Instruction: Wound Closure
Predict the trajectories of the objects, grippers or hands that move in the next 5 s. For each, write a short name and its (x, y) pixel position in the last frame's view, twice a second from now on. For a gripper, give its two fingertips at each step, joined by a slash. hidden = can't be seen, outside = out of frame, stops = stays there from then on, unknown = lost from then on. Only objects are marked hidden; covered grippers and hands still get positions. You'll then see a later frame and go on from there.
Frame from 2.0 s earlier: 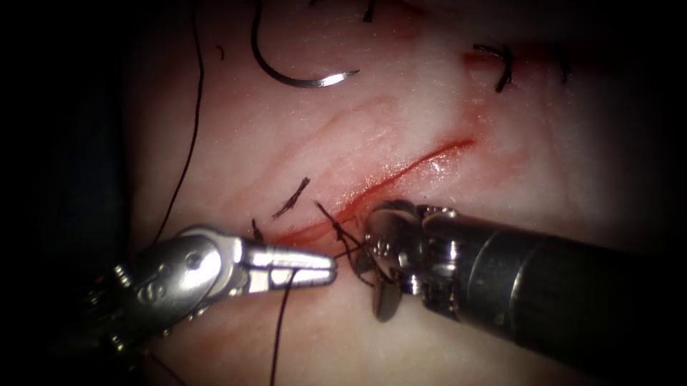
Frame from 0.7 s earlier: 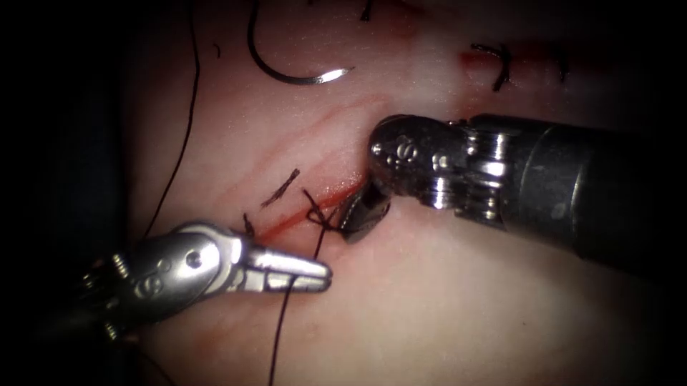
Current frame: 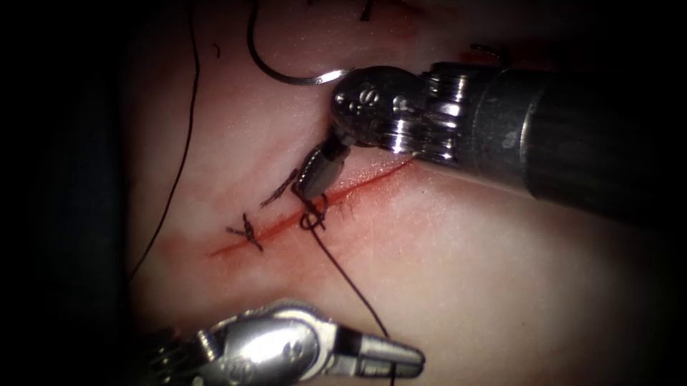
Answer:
long black suture thread: (220, 231) (220, 231) (220, 231) (220, 231) (218, 230) (210, 230) (201, 229) (195, 227) (192, 223) (189, 220) (195, 221)
short black suture piece: (307, 199) (292, 184) (280, 174) (270, 167) (263, 162) stops
left gripper: (423, 358)/(420, 371) outside outside outside outside outside outside (282, 193)/(280, 207) (268, 196)/(267, 209) (254, 199)/(253, 210) (279, 219)/(278, 230)
right gripper: (297, 192)/(305, 198) (279, 174)/(287, 182) (266, 150)/(274, 170) (258, 123)/(264, 163) (250, 115)/(255, 168) (246, 180)/(250, 217) (241, 246)/(246, 267) (238, 264)/(243, 276) (238, 211)/(240, 223) (237, 158)/(237, 169) (248, 145)/(241, 162)

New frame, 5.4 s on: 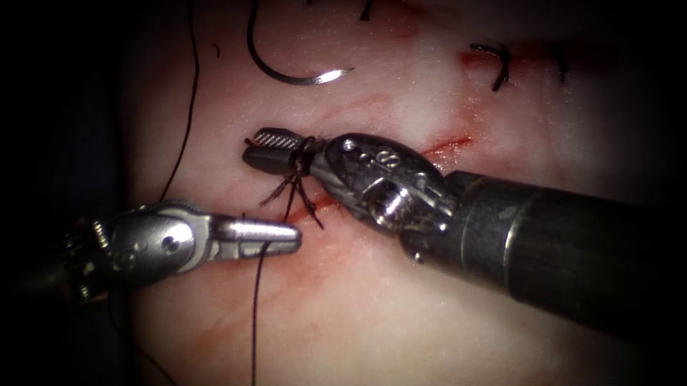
long black suture thread: (201, 222) (201, 222) (201, 222) (201, 222) (201, 222) (193, 222) (190, 218) (200, 202) (213, 190) (222, 188) (228, 191)
short black suture piece: (262, 157) (263, 158) (263, 158) (263, 158) (268, 161) (297, 173) (311, 198) (325, 218) (338, 237) (349, 249) (341, 258)
left gripper: (299, 234)/(297, 247) (302, 235)/(299, 248) (302, 237)/(299, 250) (303, 239)/(301, 252) (303, 241)/(301, 254) (272, 216)/(270, 227) (266, 170)/(266, 182) (249, 84)/(250, 96) (244, 18)/(245, 27) (229, 0)/(231, 0) (217, 0)/(219, 0)
right gripper: (257, 135)/(244, 157) (268, 127)/(228, 174) (247, 129)/(207, 175) (259, 131)/(222, 179) (247, 144)/(242, 155) (273, 145)/(268, 159) (294, 187)/(291, 198) (311, 211)/(308, 223) (319, 232)/(316, 246) (323, 247)/(321, 259) (314, 248)/(311, 269)

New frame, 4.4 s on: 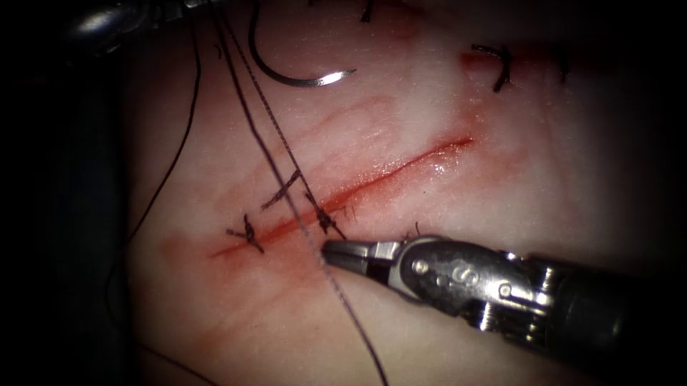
long black suture thread: (220, 188) (228, 191) (228, 191) (214, 187) (212, 187) (213, 187) (211, 187) (209, 190) (209, 195) (258, 211) (306, 237)
short black suture piece: (350, 247) (343, 258) (331, 258) (300, 234) (298, 233) (299, 235) (299, 235) (308, 243) (321, 258) (323, 259) hidden
left gripper: (232, 0)/(234, 0) (217, 0)/(219, 0) outside outside outside outside outside outside outside (471, 50)/(470, 73) (536, 179)/(534, 196)
right gripper: (325, 246)/(323, 258) (312, 252)/(311, 264) (322, 234)/(309, 289) (334, 182)/(304, 252) (310, 117)/(279, 183) (275, 119)/(245, 182) (260, 117)/(230, 178) (244, 124)/(223, 167) (235, 135)/(228, 152) (393, 54)/(377, 88) outside

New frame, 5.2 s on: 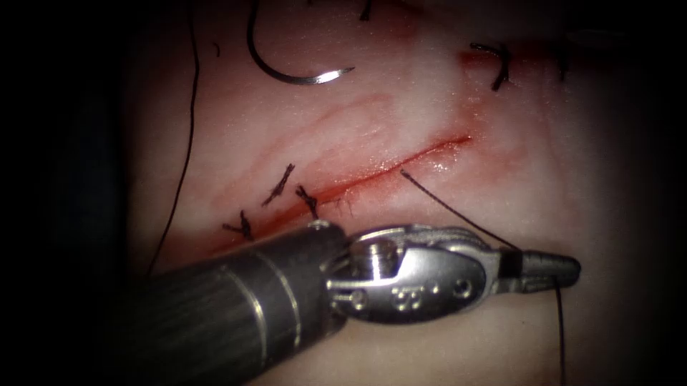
long black suture thread: (317, 247) (354, 236) stops
short black suture piece: hidden (323, 259) (323, 259) (323, 259) (323, 259) (322, 259) (314, 258) (306, 256) stops
left gripper: (580, 265)/(576, 278) (516, 315)/(508, 372) (413, 286)/(408, 355) (317, 254)/(317, 312) (331, 252)/(329, 302) (332, 252)/(333, 290) (326, 252)/(326, 276) (319, 252)/(319, 262) stops
right gripper: outside (537, 0)/(509, 50) (580, 0)/(554, 28) outside (484, 13)/(452, 82) (468, 43)/(441, 108) (434, 107)/(419, 177) (400, 172)/(397, 246) (320, 193)/(326, 257) (265, 195)/(273, 257) (244, 194)/(253, 258)

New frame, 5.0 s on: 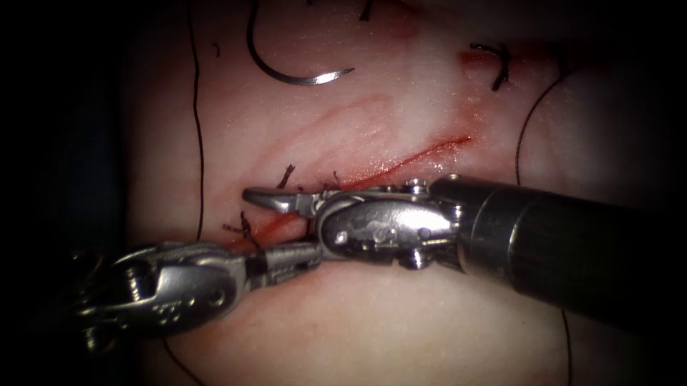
curved suture needle: (286, 61) (286, 61) (286, 61) (286, 61) (286, 61) (272, 73) (281, 65) (281, 65) (281, 65) (286, 69) (290, 60)
short black suture piece: (305, 256) (308, 262) (290, 219) (249, 104) (274, 119) (244, 140) stops
left gripper: (321, 250)/(321, 261) (326, 257)/(326, 268) (306, 227)/(306, 238) (264, 98)/(265, 109) (287, 106)/(297, 145) (252, 134)/(267, 169) (215, 109)/(231, 152) (316, 35)/(331, 81) (325, 60)/(338, 105) (337, 80)/(341, 112) (340, 72)/(337, 91)
right gripper: (244, 194)/(253, 258) (237, 227)/(240, 240) (323, 186)/(325, 252) (395, 147)/(390, 218) (390, 151)/(384, 221) (390, 151)/(383, 222) (391, 152)/(384, 223) (433, 130)/(421, 204) (434, 127)/(422, 200) (433, 127)/(421, 200) (447, 118)/(432, 189)

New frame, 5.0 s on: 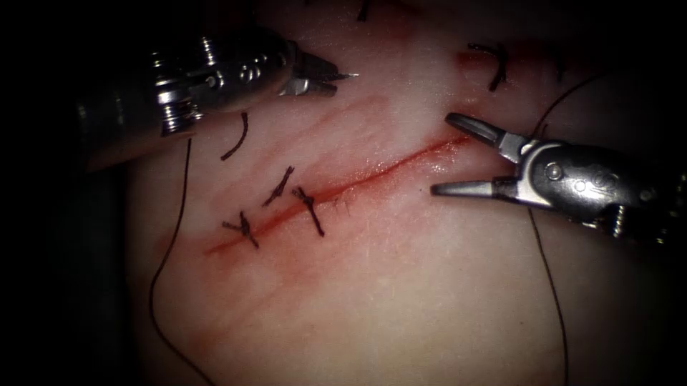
curved suture needle: (290, 60) (302, 110) (316, 169) (313, 180) (317, 186) (322, 189) (327, 187) (338, 165) (356, 121) (366, 97) (363, 101)
long black suture thread: (356, 236) (360, 235) (365, 230) (367, 230) (369, 229) (370, 229) (373, 229) (380, 229) (390, 232) (396, 234) (395, 236)
left gripper: (340, 72)/(337, 91) (360, 136)/(357, 158) (374, 230)/(368, 252) (368, 243)/(363, 263) (374, 253)/(368, 274) (379, 259)/(374, 280) (381, 243)/(375, 284) (380, 219)/(377, 283) (381, 222)/(386, 273) (379, 226)/(390, 267) (372, 232)/(385, 266)
right gripper: (447, 118)/(432, 189) (430, 108)/(425, 159) (374, 98)/(379, 135) (311, 95)/(321, 134) (281, 106)/(298, 148) (269, 123)/(287, 161) (273, 137)/(287, 158) (292, 119)/(300, 135) (320, 77)/(324, 98) (334, 55)/(337, 79) (328, 65)/(331, 88)

